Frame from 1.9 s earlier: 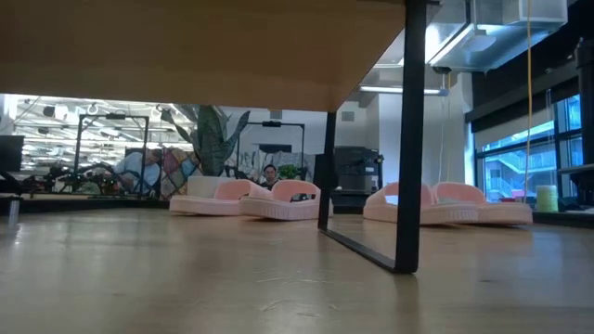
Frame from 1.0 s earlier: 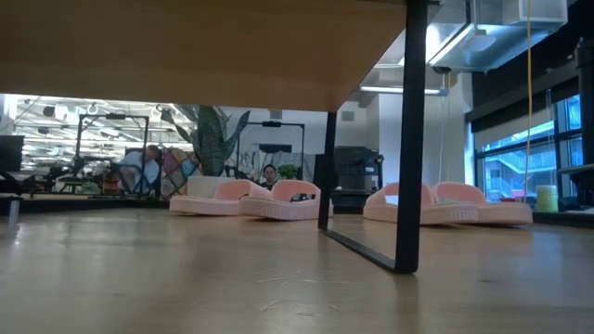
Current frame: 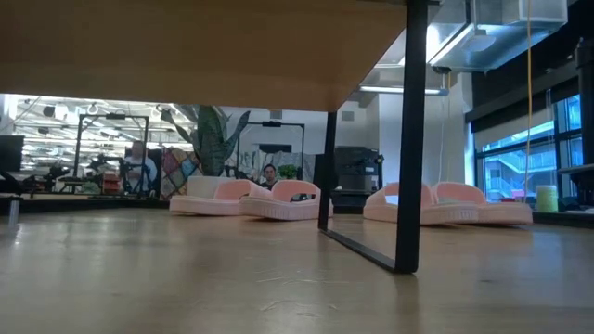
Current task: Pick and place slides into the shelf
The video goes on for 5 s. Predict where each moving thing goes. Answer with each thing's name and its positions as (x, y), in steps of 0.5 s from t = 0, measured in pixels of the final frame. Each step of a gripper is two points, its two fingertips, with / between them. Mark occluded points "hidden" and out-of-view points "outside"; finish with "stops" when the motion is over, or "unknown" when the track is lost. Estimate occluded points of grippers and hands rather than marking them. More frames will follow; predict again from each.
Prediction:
black robot gripper: outside outside outside outside outside outside outside outside (342, 82)/(336, 75) (363, 101)/(357, 94) (384, 122)/(377, 113)

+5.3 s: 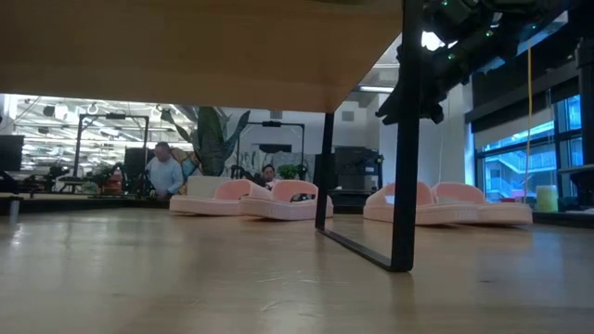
black robot gripper: (383, 123)/(376, 115) (383, 123)/(376, 115) (383, 123)/(376, 115) (385, 124)/(377, 115) (391, 124)/(384, 118) (397, 125)/(391, 120) (402, 125)/(396, 122) (401, 127)/(392, 123) (400, 128)/(388, 124) (400, 134)/(388, 131) (400, 135)/(388, 132)

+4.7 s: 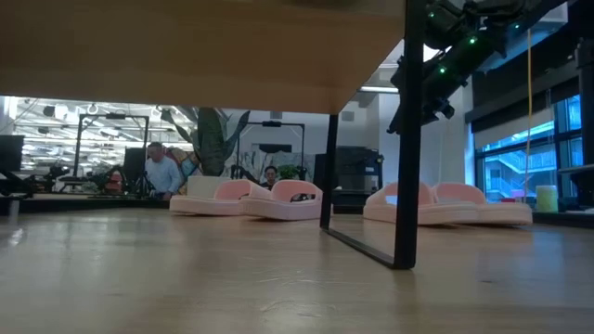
pink slide sandal: (477, 205) (477, 205) (477, 205) (477, 205) (477, 205) (477, 205) (477, 205) (473, 197) (462, 175) (451, 154) (460, 56)
black robot gripper: (400, 135)/(388, 132) (400, 135)/(388, 132) (416, 137)/(408, 135) (432, 140)/(428, 138) (440, 143)/(436, 139) (446, 157)/(441, 151) (451, 185)/(445, 174) (449, 186)/(445, 174) (447, 162)/(443, 153) (445, 138)/(441, 133) (449, 32)/(445, 29)

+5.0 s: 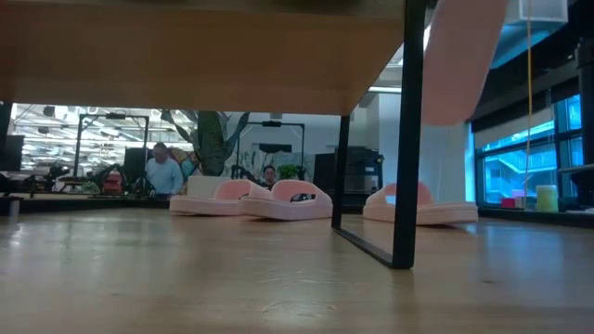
pink slide sandal: (460, 56) (543, 39) hidden (353, 37) (325, 88) (299, 142) (305, 151) (301, 140) (297, 130) (297, 145) (297, 145)

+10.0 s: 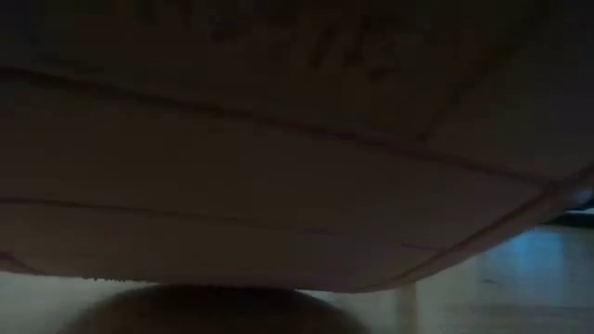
pink slide sandal: (292, 139) (290, 133) (283, 122) (283, 111) (271, 155) (258, 198) (251, 216) (246, 218) (241, 220) stops
black robot gripper: outside outside outside outside outside (203, 185)/(222, 157) (194, 193)/(210, 162) (177, 206)/(191, 171) (161, 219)/(172, 179) (111, 141)/(120, 96) outside

